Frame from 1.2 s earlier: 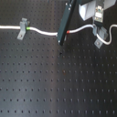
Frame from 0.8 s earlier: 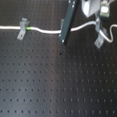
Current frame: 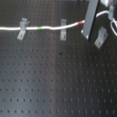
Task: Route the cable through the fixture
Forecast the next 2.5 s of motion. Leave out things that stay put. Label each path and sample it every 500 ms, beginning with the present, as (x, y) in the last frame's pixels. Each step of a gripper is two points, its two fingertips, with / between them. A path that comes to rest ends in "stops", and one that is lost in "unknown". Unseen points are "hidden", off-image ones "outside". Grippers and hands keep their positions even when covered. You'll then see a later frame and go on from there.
white cable: (65, 27) (67, 31) (67, 31) (66, 31) (66, 31) (65, 32)
robot gripper: (111, 20)/(114, 19) (106, 21)/(109, 21) (103, 23)/(106, 22) (101, 24)/(104, 23) (99, 25)/(102, 24) (98, 26)/(101, 25)

